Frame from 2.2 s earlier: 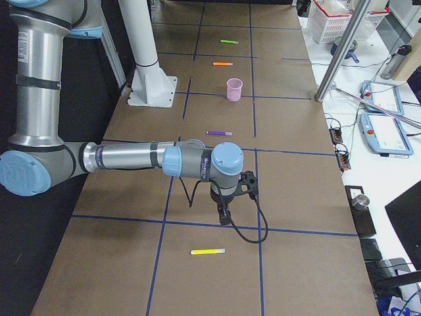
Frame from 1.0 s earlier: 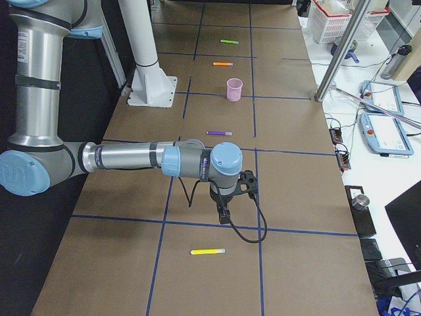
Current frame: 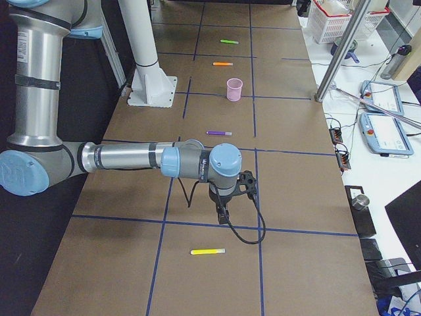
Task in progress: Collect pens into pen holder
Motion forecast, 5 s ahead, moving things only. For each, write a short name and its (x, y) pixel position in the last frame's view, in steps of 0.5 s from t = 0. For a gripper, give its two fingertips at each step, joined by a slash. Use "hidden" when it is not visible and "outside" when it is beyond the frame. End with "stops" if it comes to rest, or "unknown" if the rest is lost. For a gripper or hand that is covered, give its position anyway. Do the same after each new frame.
robot's left gripper: outside (235, 3)/(231, 7) (236, 18)/(231, 22) (237, 28)/(233, 33) (237, 33)/(234, 39) (235, 36)/(233, 41) (234, 38)/(232, 43) (233, 39)/(231, 44) (233, 41)/(231, 44) stops

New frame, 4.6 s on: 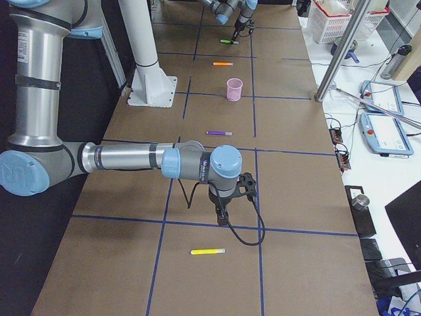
green pen: (229, 41) (230, 42) (236, 41) (241, 39) (241, 49) (241, 61) (240, 72) (238, 76) (236, 82) (234, 88) hidden
robot's left gripper: (232, 42)/(231, 44) (232, 43)/(232, 44) (239, 42)/(238, 43) (245, 39)/(243, 40) (243, 45)/(241, 46) (240, 59)/(238, 61) (243, 70)/(242, 72) (242, 75)/(240, 77) (239, 77)/(236, 80) (242, 70)/(235, 79) (251, 63)/(246, 72)
robot's right gripper: (216, 197)/(220, 220) (216, 198)/(221, 221) (218, 196)/(223, 219) (219, 195)/(224, 218) (219, 195)/(224, 218) (219, 195)/(224, 218) (219, 196)/(224, 219) (219, 196)/(224, 219) (219, 196)/(223, 219) (217, 203)/(221, 227) (215, 225)/(216, 249)

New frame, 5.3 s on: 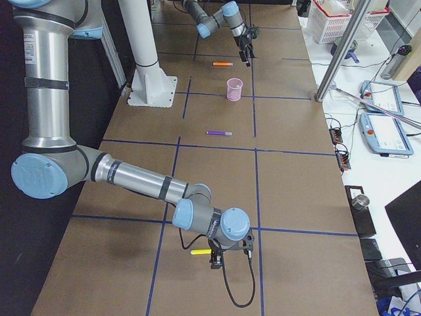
yellow pen: (208, 251) (208, 251) (208, 251) (208, 251) (208, 251) (210, 249) (212, 246) (222, 226) (237, 184) (244, 137) (252, 90)
robot's right gripper: (212, 235)/(212, 259) (216, 238)/(215, 260) (216, 240)/(216, 258) (214, 240)/(213, 258) (213, 243)/(212, 257) (211, 246)/(210, 257) (212, 248)/(211, 253) (226, 225)/(226, 229) (246, 179)/(248, 183) (262, 123)/(263, 126) (258, 82)/(259, 84)

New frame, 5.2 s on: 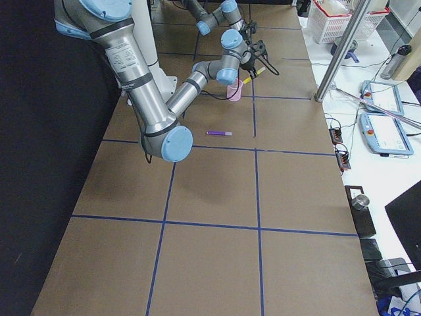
yellow pen: (254, 75) (249, 75) (243, 76) (238, 76) (236, 82) (235, 86) stops
robot's left gripper: (251, 56)/(248, 62) (251, 56)/(248, 62) (251, 56)/(248, 62) (251, 56)/(248, 62) (246, 58)/(243, 64) (230, 57)/(228, 64) (225, 53)/(223, 61) (227, 55)/(226, 63) (228, 58)/(226, 66) (228, 62)/(227, 67) (228, 64)/(227, 66)
robot's right gripper: (255, 74)/(256, 77) (251, 67)/(252, 69) (245, 69)/(246, 71) (239, 75)/(240, 77) (237, 71)/(240, 79) (247, 68)/(251, 81) (254, 78)/(256, 92) (249, 86)/(250, 100) stops

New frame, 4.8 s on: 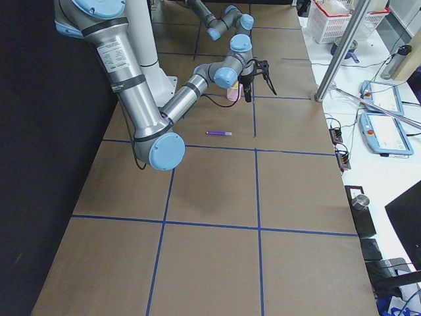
robot's left gripper: (228, 64)/(227, 67) (228, 65)/(228, 66) (231, 65)/(231, 66) (242, 61)/(242, 62) (249, 59)/(248, 60) (247, 61)/(246, 62) (241, 63)/(240, 65) (238, 66)/(237, 68) (237, 68)/(235, 70) (238, 65)/(233, 71) (239, 55)/(233, 61)

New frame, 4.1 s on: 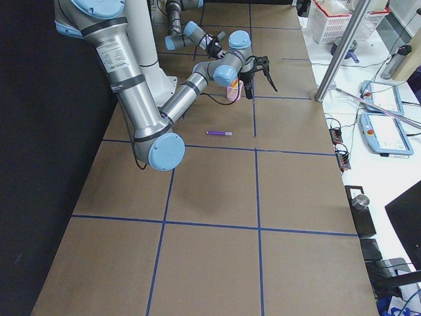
purple pen: (219, 133) (219, 133) (219, 133) (219, 133) (219, 133) (219, 133) (219, 133) (219, 133) (219, 133) (222, 125) (228, 106)
robot's left gripper: (237, 68)/(235, 70) (238, 63)/(233, 70) (239, 52)/(234, 58) (244, 54)/(239, 59) (253, 48)/(248, 55) (253, 40)/(250, 45) (252, 39)/(250, 43) stops
robot's right gripper: (249, 84)/(250, 98) (248, 85)/(250, 99) (242, 92)/(243, 106) (237, 105)/(236, 118) (231, 113)/(230, 125) (227, 118)/(226, 129) (227, 125)/(226, 136) (224, 130)/(224, 135) (223, 131)/(223, 136) (223, 131)/(222, 133) (226, 112)/(226, 114)

